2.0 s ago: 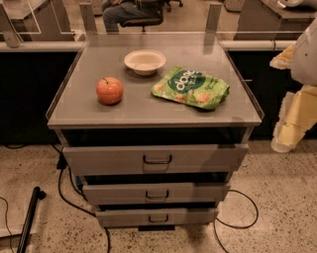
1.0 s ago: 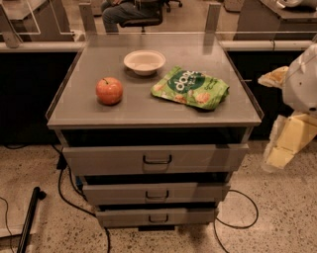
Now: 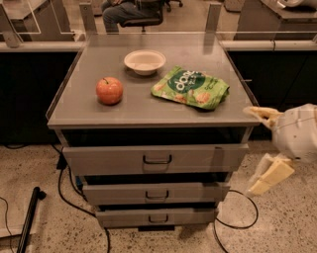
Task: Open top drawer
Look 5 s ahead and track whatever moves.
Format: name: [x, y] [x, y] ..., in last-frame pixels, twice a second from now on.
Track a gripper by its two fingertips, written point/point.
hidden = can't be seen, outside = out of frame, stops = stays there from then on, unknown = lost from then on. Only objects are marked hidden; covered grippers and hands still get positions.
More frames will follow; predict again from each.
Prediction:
gray top drawer: [156, 151] [156, 151] [156, 151] [156, 151] [156, 151] [156, 151] [156, 151] [156, 151] [156, 151] [155, 153] [155, 159]
robot gripper: [244, 110]/[249, 194] [227, 117]/[233, 196] [211, 125]/[219, 199] [204, 131]/[211, 201] [202, 136]/[206, 203] [203, 134]/[200, 196] [205, 129]/[196, 187] [202, 134]/[194, 190] [203, 136]/[195, 192] [201, 141]/[192, 181] [196, 153]/[193, 166]

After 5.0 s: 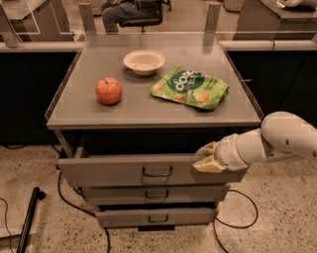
gray top drawer: [155, 159] [155, 163] [156, 163] [155, 168] [156, 171] [156, 171] [156, 171] [156, 173] [156, 177] [155, 182] [156, 181]
robot gripper: [196, 153]/[193, 166] [196, 158]/[194, 171] [197, 159]/[195, 171] [197, 167]/[195, 179] [199, 172]/[197, 184] [200, 171]/[197, 185] [203, 166]/[198, 187] [204, 170]/[199, 192] [204, 183]/[202, 196] [207, 190]/[204, 203] [207, 190]/[204, 203]

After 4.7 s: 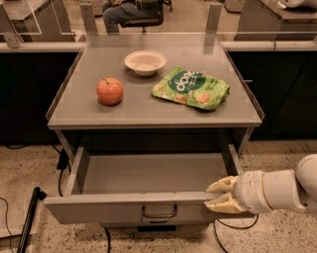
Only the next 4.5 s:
gray top drawer: [156, 181] [156, 181] [156, 181] [156, 181] [156, 184] [155, 188] [155, 193] stops
robot gripper: [207, 190]/[204, 203] [207, 190]/[204, 203] [207, 189]/[204, 202] [207, 185]/[204, 202] [210, 192]/[207, 207] [213, 203]/[211, 216] [216, 211]/[214, 226] [216, 215]/[215, 229] [219, 209]/[215, 232] [221, 202]/[215, 234]

